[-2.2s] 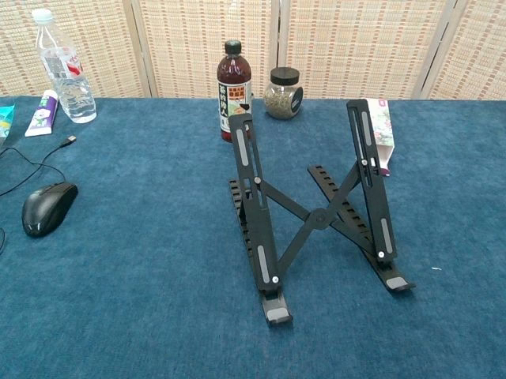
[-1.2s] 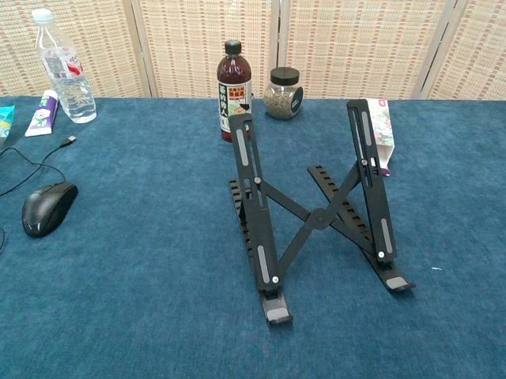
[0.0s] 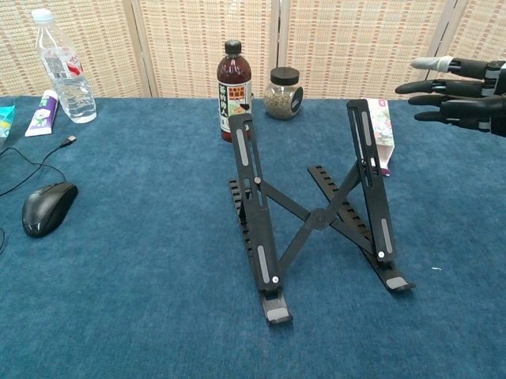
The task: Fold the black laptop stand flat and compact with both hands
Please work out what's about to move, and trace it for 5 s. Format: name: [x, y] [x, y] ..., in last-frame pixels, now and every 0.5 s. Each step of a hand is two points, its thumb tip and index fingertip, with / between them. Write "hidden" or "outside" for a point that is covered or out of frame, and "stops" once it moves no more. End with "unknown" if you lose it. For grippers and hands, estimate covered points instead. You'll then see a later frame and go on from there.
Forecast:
black laptop stand: [315, 212] [315, 212] [315, 212] [315, 212] [315, 215] [319, 222] [333, 235] [334, 236] [335, 236] [336, 238] [337, 240]
right robot hand: [442, 108]/[412, 63] [377, 106]/[365, 72] [373, 99]/[363, 69] [359, 109]/[348, 81] [397, 115]/[353, 77] [452, 125]/[372, 73] [504, 149]/[410, 85] [504, 147]/[412, 80] [495, 169]/[391, 109] [482, 186]/[383, 145] [485, 199]/[382, 168]

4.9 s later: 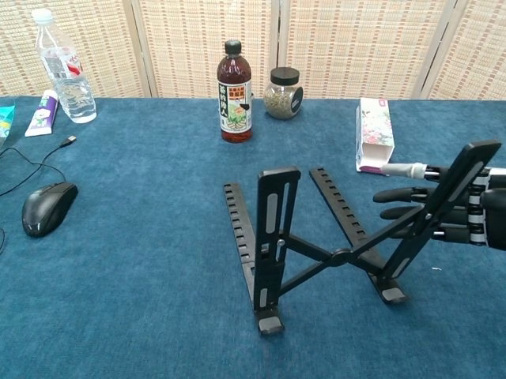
left robot hand: outside outside outside [9, 232]/[52, 161] [59, 282]/[145, 206] [137, 313]/[231, 231] [184, 335]/[280, 253] [186, 349]/[279, 266] [189, 364]/[281, 276] [165, 283]/[242, 206] [114, 194]/[166, 117]
right robot hand: [483, 199]/[382, 169] [491, 191]/[388, 157] [504, 96]/[439, 51] [504, 35]/[479, 0] [504, 33]/[490, 0] [504, 39]/[499, 0] [504, 42]/[504, 0] [504, 43]/[504, 0] [504, 43]/[504, 0] [504, 47]/[504, 0] outside

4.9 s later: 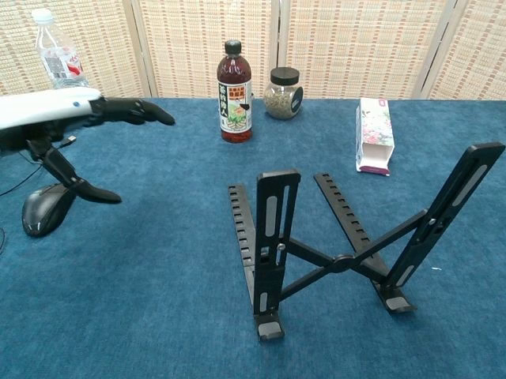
black laptop stand: [338, 244] [338, 244] [338, 244] [321, 238] [308, 245] [308, 246] [308, 246] [304, 246] [281, 242] [248, 233] [241, 231]
left robot hand: [119, 200]/[173, 122] [92, 171]/[139, 96] [77, 151]/[119, 73] [55, 137]/[94, 59] [48, 134]/[86, 58] [59, 146]/[99, 73] [62, 154]/[103, 82] [59, 158]/[100, 85] [54, 156]/[93, 84] [47, 152]/[87, 82] [75, 166]/[124, 99]
right robot hand: outside [504, 138]/[453, 57] [471, 171]/[395, 87] [413, 135]/[376, 48] [412, 122]/[382, 31] [445, 192]/[374, 110] [424, 236]/[345, 159] [389, 251]/[317, 176] [356, 251]/[288, 175] [321, 240]/[259, 160] [353, 219]/[280, 136]

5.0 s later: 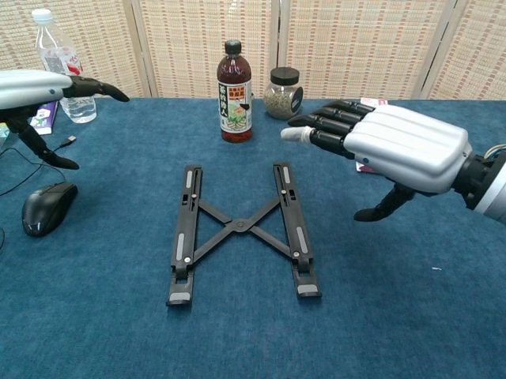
black laptop stand: [241, 231] [241, 231] [241, 231] [241, 231] [241, 231] [242, 231] [242, 231] [238, 230] [233, 226] [229, 224] [226, 227]
left robot hand: [77, 167]/[127, 100] [147, 187]/[201, 125] [172, 195]/[219, 134] [172, 200]/[216, 140] [178, 206]/[221, 146] [179, 206]/[220, 146] [178, 207]/[218, 147] [177, 208]/[219, 149] [182, 209]/[224, 150] [188, 212]/[232, 151] [190, 210]/[233, 147]
right robot hand: [356, 217]/[282, 134] [342, 239]/[261, 165] [339, 240]/[259, 169] [338, 237]/[260, 167] [335, 234]/[258, 166] [325, 242]/[248, 177] [311, 241]/[237, 178] [303, 238]/[228, 176] [287, 234]/[213, 169] [273, 227]/[198, 160] [261, 225]/[186, 156]

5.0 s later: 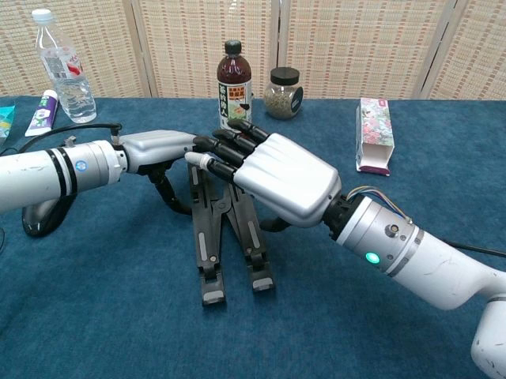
black laptop stand: [226, 227] [227, 231] [227, 231] [227, 231] [227, 231] [218, 229] [213, 227] [209, 226] stops
left robot hand: [192, 212]/[236, 149] [155, 186]/[193, 123] [111, 163]/[144, 97] [95, 158]/[123, 92] [88, 162]/[115, 96] [84, 162]/[110, 96] stops
right robot hand: [260, 225]/[186, 156] [273, 226]/[195, 149] [287, 220]/[187, 169] [288, 243]/[181, 217] [272, 256]/[168, 235] [259, 257]/[156, 236] [249, 256]/[152, 236] [242, 256]/[149, 237] [233, 254]/[149, 237] [228, 253]/[167, 241] [228, 230]/[144, 197]

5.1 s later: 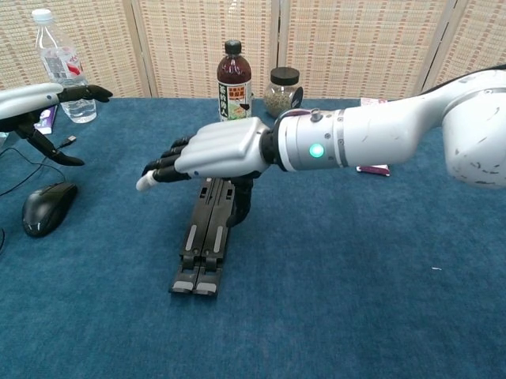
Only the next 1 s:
left robot hand: [83, 163]/[110, 98] [56, 153]/[85, 80] outside
right robot hand: [229, 225]/[138, 187] [347, 151]/[283, 75] outside

